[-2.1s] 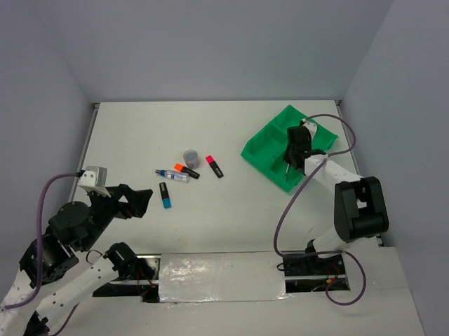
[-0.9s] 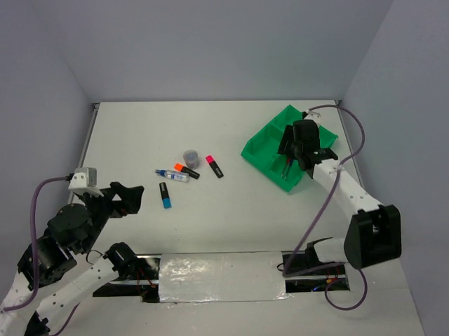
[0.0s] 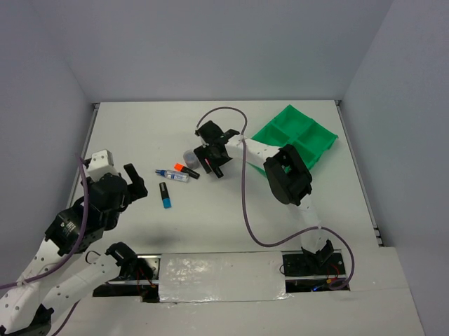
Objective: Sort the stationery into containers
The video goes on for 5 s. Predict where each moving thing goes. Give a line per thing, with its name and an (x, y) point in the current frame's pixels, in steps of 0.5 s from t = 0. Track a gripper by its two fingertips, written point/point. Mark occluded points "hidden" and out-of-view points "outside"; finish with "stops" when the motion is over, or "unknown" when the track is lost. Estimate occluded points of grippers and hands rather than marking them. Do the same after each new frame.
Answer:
pink-capped black highlighter: (215, 167) (219, 166) (273, 114) (272, 141) (269, 148) (268, 148) (268, 148) (268, 148) (268, 148) (268, 148) hidden
robot's right gripper: (208, 172)/(222, 164) (214, 169)/(218, 166) (277, 110)/(283, 111) (271, 138)/(277, 140) (255, 130)/(276, 135) (190, 172)/(199, 165) (196, 175)/(201, 169) (193, 177)/(198, 171) (195, 179)/(198, 176) (194, 167)/(198, 163) (257, 143)/(262, 143)

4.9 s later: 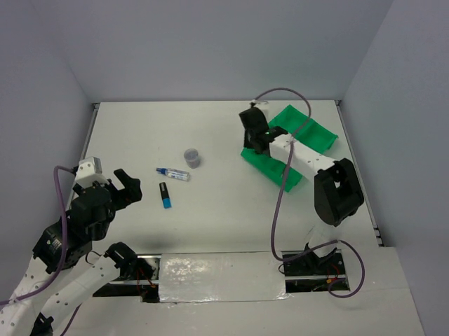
blue-capped black highlighter: (165, 195) (165, 195) (165, 195) (165, 195) (165, 195) (163, 199) (167, 192) (175, 188) (185, 182) hidden (271, 153)
robot's left gripper: (112, 187)/(138, 179) (115, 187)/(140, 179) (119, 187)/(145, 179) (146, 189)/(170, 182) (151, 194)/(172, 187) (160, 188)/(166, 186) (162, 181)/(168, 178) (167, 179)/(173, 176) (154, 175)/(174, 164) (142, 181)/(164, 170) (143, 183)/(166, 174)
robot's right gripper: (248, 142)/(254, 142) (266, 143)/(272, 145) (254, 142)/(273, 147) (222, 166)/(243, 163) (221, 186)/(241, 180) (217, 193)/(235, 184) (194, 210)/(208, 199) (168, 197)/(178, 189) (177, 186)/(179, 184) (252, 146)/(256, 147) (266, 139)/(278, 144)

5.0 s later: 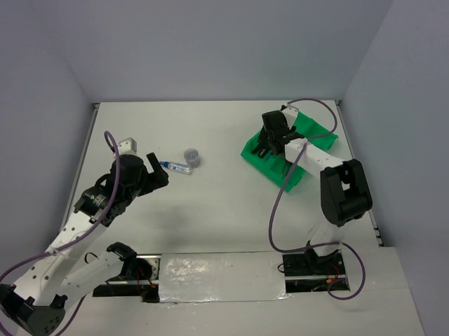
small round translucent jar: (192, 158) (192, 158) (192, 158) (192, 158) hidden hidden (290, 128) stops
clear bottle with blue cap: (176, 167) (176, 167) (176, 167) (176, 167) (176, 167) (176, 167) (176, 167) (176, 167) (176, 167) (179, 164) (213, 123)
robot's left gripper: (143, 182)/(166, 174) (122, 183)/(149, 179) (122, 186)/(148, 185) (121, 186)/(148, 185) (121, 187)/(148, 186) (123, 186)/(149, 186) (124, 185)/(151, 184) (120, 186)/(147, 182) (113, 188)/(139, 181) stops
robot's right gripper: (264, 138)/(279, 144) (204, 141)/(225, 136) (178, 156)/(196, 145) (185, 158)/(197, 151) (237, 107)/(252, 106) (287, 106)/(301, 109) (285, 110)/(303, 115) (244, 119)/(265, 118) (169, 168)/(180, 151) (179, 172)/(180, 170) (228, 109)/(236, 108)

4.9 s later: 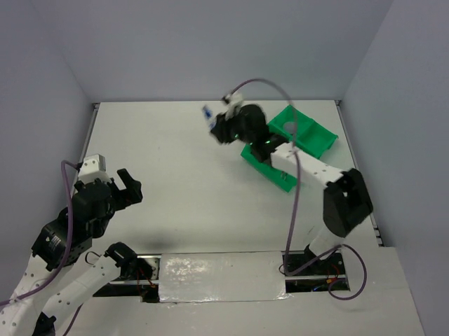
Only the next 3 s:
clear bottle with blue cap: (213, 123) hidden (315, 134) (311, 140) hidden (311, 140) (311, 140)
robot's left gripper: (112, 188)/(139, 182) (113, 189)/(139, 182) (114, 189)/(140, 183) (114, 189)/(140, 184) (114, 187)/(141, 180) (95, 182)/(123, 170) (83, 192)/(111, 179)
robot's right gripper: (210, 132)/(217, 129) (319, 118)/(325, 121) (318, 130)/(325, 134) (311, 131)/(329, 141) (285, 127)/(309, 132) (310, 165)/(337, 168) (320, 176)/(348, 179)

